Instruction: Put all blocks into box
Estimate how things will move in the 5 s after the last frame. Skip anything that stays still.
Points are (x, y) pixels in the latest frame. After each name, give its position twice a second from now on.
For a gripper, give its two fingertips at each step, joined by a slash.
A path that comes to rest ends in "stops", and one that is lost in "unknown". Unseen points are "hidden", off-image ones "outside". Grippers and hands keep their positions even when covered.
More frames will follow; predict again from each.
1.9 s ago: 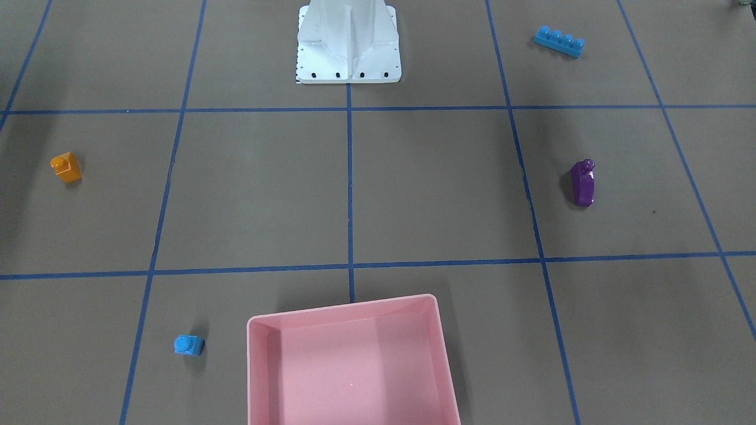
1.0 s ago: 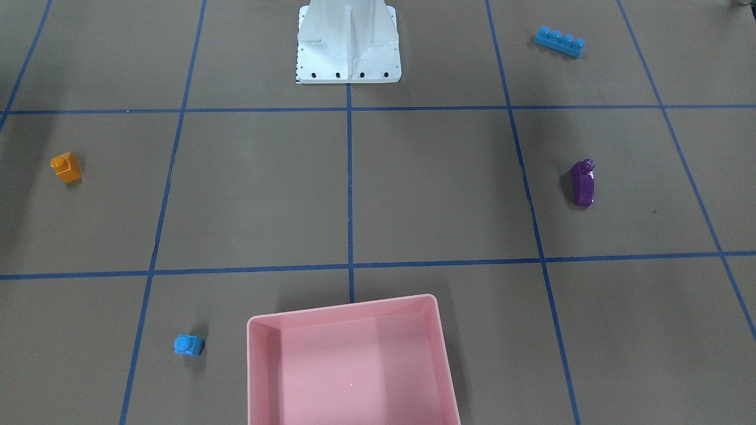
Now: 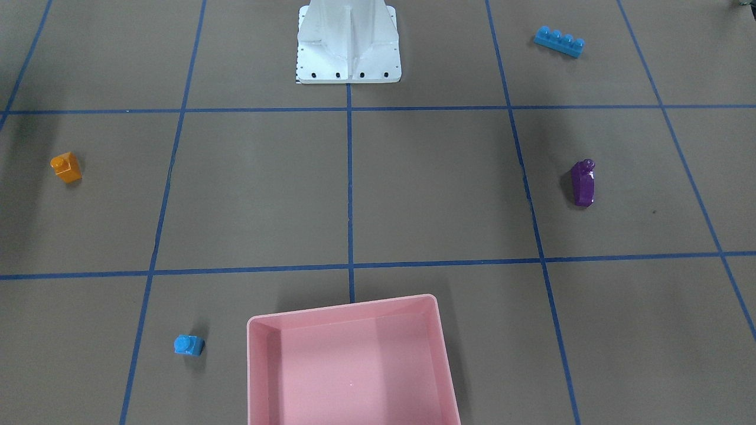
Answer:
orange block: (66, 168) (66, 168) (66, 168) (66, 168) (70, 173) (79, 186) (88, 198) (129, 235) (209, 302) (289, 369) (300, 376)
robot's right gripper: outside outside (28, 161)/outside (66, 159)/(21, 171) (78, 162)/(43, 171) (73, 165)/(59, 169) (75, 179)/(60, 184) (123, 223)/(106, 228) (231, 301)/(213, 304) (297, 366)/(277, 368) (306, 381)/(276, 384)

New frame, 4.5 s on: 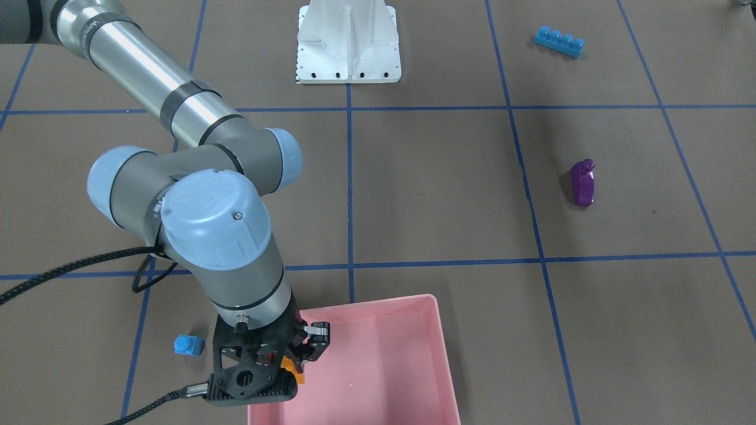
orange block: (289, 369) (300, 376) (310, 383) (318, 388) stops
purple block: (582, 183) (582, 183) (582, 183) (582, 183) (582, 183) (581, 183) (579, 183) (558, 197) (520, 264) (482, 330) (454, 358)
robot's left gripper: outside outside outside (719, 190)/(676, 180) (641, 187)/(601, 180) (603, 182)/(567, 177) (587, 182)/(572, 180) (565, 187)/(550, 186) (526, 227)/(511, 228) (484, 308)/(466, 314) (445, 349)/(424, 358)
robot's right gripper: (297, 367)/(277, 368) (307, 381)/(276, 384) (315, 369)/(254, 374) (256, 296)/(193, 304) (153, 220)/(94, 231) (121, 194)/(63, 205) (119, 194)/(62, 205) (128, 212)/(73, 224) (145, 251)/(92, 265) (159, 272)/(105, 287) (161, 276)/(107, 291)

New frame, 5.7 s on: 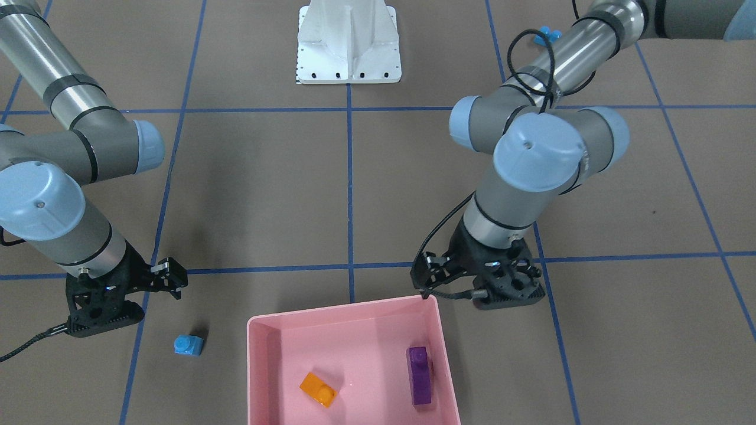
small blue block: (188, 345) (188, 345) (188, 345) (187, 346) (182, 351) (190, 371) (229, 373) (290, 352) (346, 332) stops
robot's left gripper: (472, 289)/(423, 295) (531, 240)/(485, 236) (532, 237)/(486, 233) (532, 237)/(487, 234) (532, 237)/(487, 234) (532, 237)/(487, 234) (532, 237)/(487, 234) (532, 237)/(487, 234) (539, 231)/(494, 228) (582, 186)/(540, 184) (622, 140)/(581, 137)
robot's right gripper: (175, 295)/(122, 308) (193, 325)/(140, 332) (208, 339)/(159, 341) (197, 343)/(173, 344) (192, 348)/(173, 349) (177, 377)/(156, 377) (250, 376)/(228, 374) (288, 363)/(245, 360) (297, 342)/(240, 338) (249, 270)/(189, 272) (164, 193)/(106, 199)

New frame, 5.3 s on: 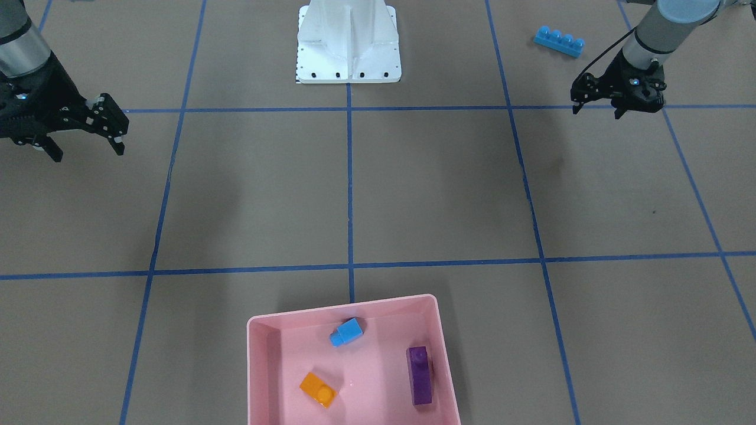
long blue block: (559, 41) (559, 41) (559, 41) (559, 41) (559, 41) (559, 41) (558, 41) (557, 40) (555, 40) (553, 40) (542, 36)
robot's left gripper: (614, 118)/(575, 113) (604, 82)/(570, 71) (577, 62)/(549, 45) (576, 41)/(552, 20) (584, 45)/(562, 25) (585, 49)/(564, 29) (588, 54)/(568, 35) (579, 55)/(559, 35) (573, 54)/(555, 36) (566, 53)/(550, 38) (554, 46)/(546, 39)
robot's right gripper: (122, 154)/(64, 160) (91, 117)/(33, 123) (87, 111)/(28, 117) (89, 111)/(30, 117) (90, 111)/(32, 117) (92, 111)/(34, 118) (97, 112)/(39, 119) stops

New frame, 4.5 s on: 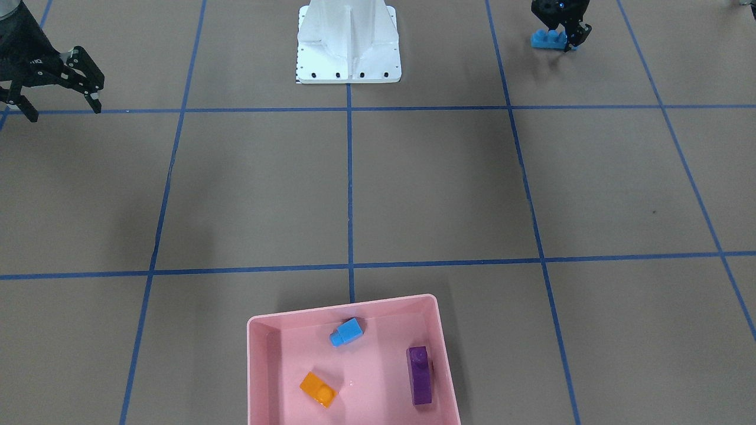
long blue block: (553, 40) (542, 36) (531, 31) (509, 49) (485, 71) (460, 94) (453, 150) (437, 232) (413, 301) (374, 346) (342, 384)
robot's left gripper: (565, 53)/(550, 38) (554, 46)/(546, 39) (532, 37)/(523, 30) (486, 41)/(474, 36) (444, 59)/(432, 53) (453, 96)/(440, 90) (453, 148)/(438, 145) (442, 205)/(425, 207) (423, 307)/(404, 316) (414, 338)/(386, 351) (428, 280)/(374, 291)
robot's right gripper: (98, 112)/(40, 120) (99, 112)/(40, 120) (99, 113)/(41, 121) (99, 114)/(41, 122) (98, 116)/(40, 124) (93, 116)/(34, 124) (64, 117)/(2, 127) (12, 134)/outside outside outside outside

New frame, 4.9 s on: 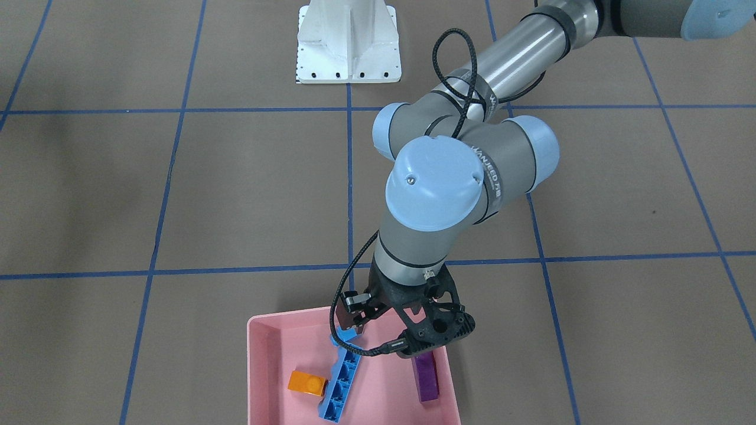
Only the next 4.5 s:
robot's left gripper: (420, 291)/(365, 305) (533, 208)/(484, 204) (618, 160)/(571, 151) (624, 154)/(577, 144) (620, 150)/(573, 141) (618, 148)/(571, 140) stops

